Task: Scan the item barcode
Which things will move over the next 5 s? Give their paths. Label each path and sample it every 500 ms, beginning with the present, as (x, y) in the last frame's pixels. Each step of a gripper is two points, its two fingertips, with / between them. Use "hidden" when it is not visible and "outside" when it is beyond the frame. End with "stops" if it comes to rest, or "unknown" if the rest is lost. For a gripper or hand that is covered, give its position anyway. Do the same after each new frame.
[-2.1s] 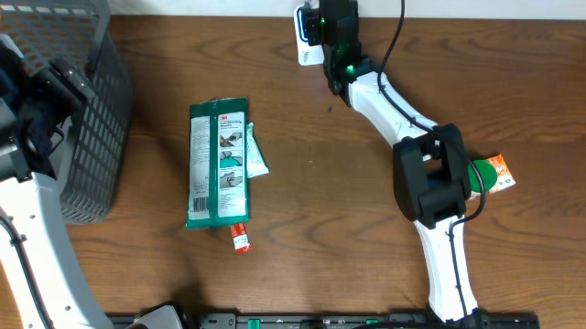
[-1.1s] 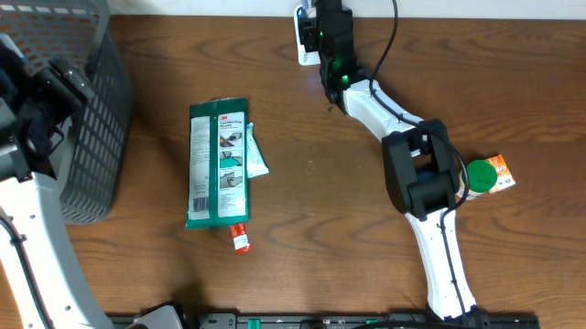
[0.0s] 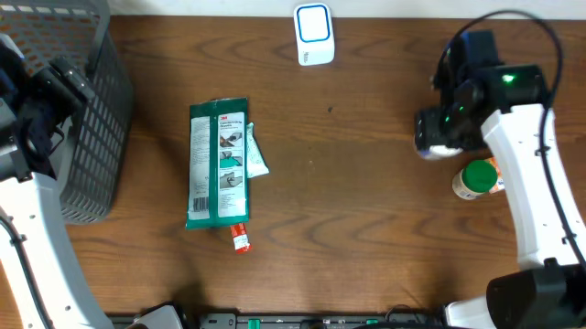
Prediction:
white round tub: (439, 142) (460, 138) (534, 141) (530, 160) (532, 157) (533, 155) stops
green 3M pouch: (218, 163) (218, 163) (218, 163) (218, 163) (218, 163) (218, 163) (218, 163) (218, 163) (217, 163) (212, 163) (200, 163)
robot's right gripper: (418, 145)/(454, 144) (450, 115)/(478, 129) (521, 131)/(544, 154) (511, 142)/(537, 175) (537, 123)/(566, 160) (425, 88)/(436, 91) (263, 147)/(285, 142) (228, 186)/(247, 180) (225, 190)/(244, 187) (221, 187)/(239, 184) (216, 184)/(217, 184)

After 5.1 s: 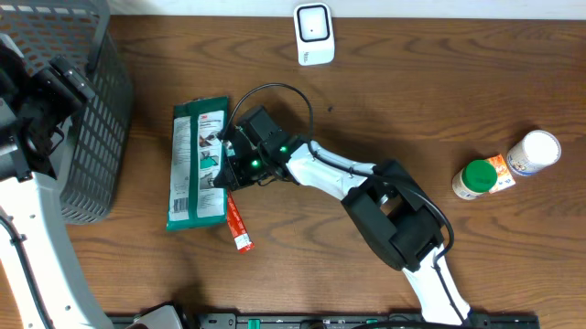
green 3M pouch: (199, 164) (239, 168) (279, 173) (294, 175) (290, 176) stops
grey plastic basket: (57, 108) (57, 108) (57, 108) (57, 108) (57, 108) (57, 108) (57, 108) (57, 108) (58, 108) (78, 110) (62, 112)
robot's left gripper: (36, 105)/(77, 72) (36, 105)/(77, 72) (36, 105)/(77, 72) (36, 105)/(77, 72) (36, 105)/(77, 72) (36, 105)/(77, 72) (36, 105)/(77, 72) (36, 105)/(77, 72) (36, 105)/(77, 72) (151, 148)/(185, 122) (121, 132)/(155, 103)
robot's right gripper: (215, 184)/(215, 184) (266, 167)/(266, 167) (312, 186)/(312, 186) (310, 195)/(329, 191) (301, 185)/(315, 185) (295, 183)/(313, 182) stops

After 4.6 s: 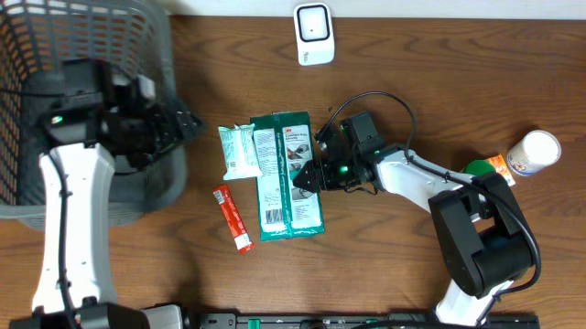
grey plastic basket: (88, 111) (55, 112) (54, 114) (53, 115) (49, 121) stops
robot's left gripper: (169, 150)/(202, 125) (97, 118)/(133, 88) (85, 96)/(127, 71) (161, 123)/(163, 122) (102, 152)/(105, 151) (93, 162)/(96, 161) (211, 163)/(213, 162) (243, 183)/(245, 183) (246, 187)/(248, 186) (252, 187)/(254, 186) (259, 190)/(262, 190)
robot's right gripper: (295, 184)/(314, 183) (295, 184)/(314, 183) (295, 184)/(314, 183) (295, 184)/(314, 183) (295, 184)/(314, 183) (295, 184)/(314, 183) (295, 190)/(313, 190) (295, 190)/(313, 192) (286, 197)/(305, 199) (285, 196)/(301, 198) (282, 198)/(289, 198)

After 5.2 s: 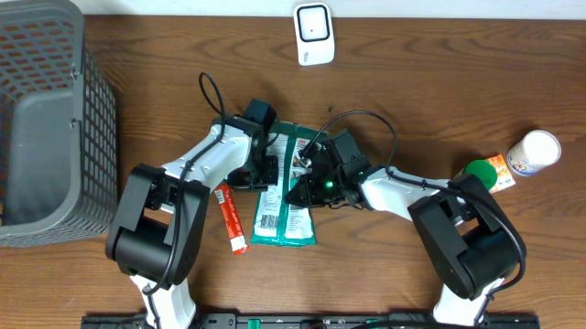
green 3M pouch: (287, 184) (327, 139) (361, 62) (368, 0) hidden hidden (295, 6) (299, 5) (304, 11) (304, 18) (354, 56)
robot's left gripper: (261, 190)/(262, 190) (228, 119)/(230, 119) (145, 105)/(156, 100) (135, 118)/(170, 98) stops
robot's right gripper: (286, 200)/(286, 200) (319, 175)/(319, 175) (371, 83)/(371, 83) outside outside outside (305, 11)/(305, 11) (297, 5)/(297, 5) (301, 10)/(301, 10) (300, 20)/(300, 20) (316, 2)/(316, 2)

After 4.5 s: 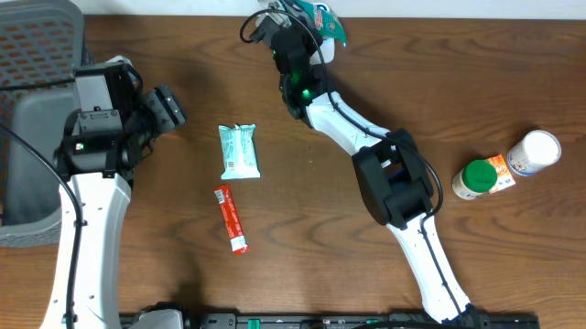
green 3M pouch: (304, 18) (354, 56) (404, 94) (428, 137) (424, 156) stops
robot's left gripper: (135, 118)/(171, 98) (135, 118)/(171, 98) (135, 118)/(171, 98) (135, 118)/(171, 98) (135, 118)/(171, 98) (135, 118)/(171, 98) (162, 138)/(171, 133) (115, 165)/(123, 160) (102, 170)/(109, 165) (186, 142)/(192, 139) (210, 153)/(213, 152)
robot's right gripper: (300, 20)/(300, 20) (316, 2)/(316, 2) (420, 86)/(420, 86) (422, 153)/(433, 154) (422, 161)/(464, 161) (326, 144)/(344, 140) (294, 163)/(315, 155) (294, 163)/(316, 156) (293, 164)/(317, 156) (293, 163)/(319, 155) (289, 166)/(313, 159)

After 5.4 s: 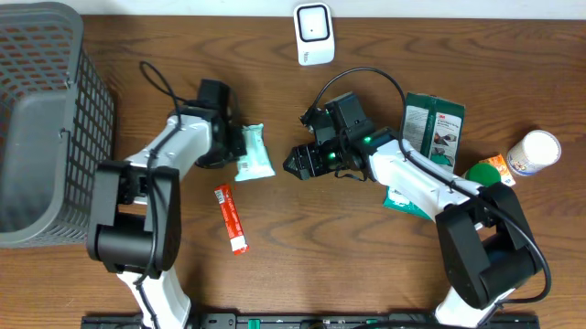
small mint-green packet: (250, 153) (280, 150) (292, 151) (302, 154) (304, 154) (309, 157) (319, 140) (335, 92) (329, 56) (306, 44) hidden
robot's left gripper: (230, 157)/(233, 156) (260, 151)/(263, 151) (271, 148)/(274, 148) (282, 156)/(286, 156) (285, 158)/(288, 158) (288, 161)/(290, 161) (262, 122)/(265, 122) (183, 110)/(202, 104) (176, 137)/(213, 124) stops
robot's right gripper: (284, 166)/(307, 160) (297, 153)/(319, 148) (301, 154)/(321, 150) (305, 145)/(324, 142) (305, 148)/(319, 148) (310, 152)/(311, 152) (332, 144)/(332, 144) (359, 98)/(360, 98) (340, 66)/(340, 66) (326, 25)/(326, 25) outside

